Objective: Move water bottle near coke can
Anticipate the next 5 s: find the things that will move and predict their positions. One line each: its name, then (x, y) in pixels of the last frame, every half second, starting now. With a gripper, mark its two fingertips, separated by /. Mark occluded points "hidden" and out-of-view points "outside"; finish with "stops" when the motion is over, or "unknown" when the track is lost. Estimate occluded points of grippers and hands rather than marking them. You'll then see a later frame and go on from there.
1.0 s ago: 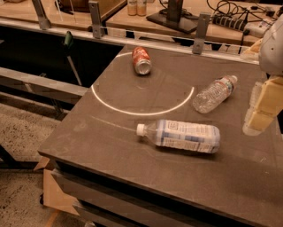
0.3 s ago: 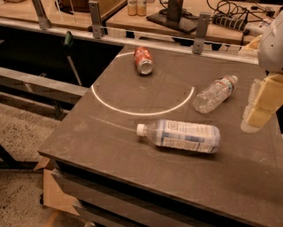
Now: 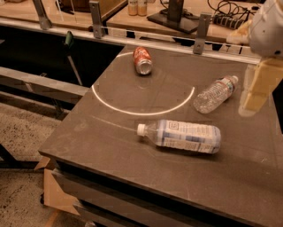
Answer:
clear water bottle: (215, 94) (215, 94) (215, 94) (215, 94) (215, 94) (215, 94) (215, 94) (213, 93) (212, 91) (214, 82) (216, 73)
robot gripper: (228, 39)/(246, 113) (214, 24)/(246, 86) (205, 27)/(245, 76) (202, 33)/(245, 74) (203, 39)/(248, 77) (202, 41)/(247, 79) (201, 50)/(250, 86) (198, 68)/(233, 94) (195, 86)/(217, 102) (198, 77)/(217, 94) (201, 68)/(217, 86)

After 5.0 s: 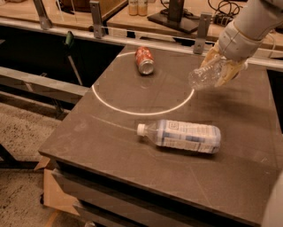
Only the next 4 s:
clear water bottle: (216, 73) (208, 66) (197, 59) (181, 57) (172, 58) (170, 58) (170, 63) (170, 68) (170, 69)
robot gripper: (201, 68)/(217, 86) (194, 60)/(210, 79) (184, 52)/(199, 71) (170, 50)/(185, 68) (162, 51)/(176, 69) (160, 53)/(174, 70) (156, 49)/(181, 76) (162, 41)/(197, 81) (191, 27)/(223, 75)

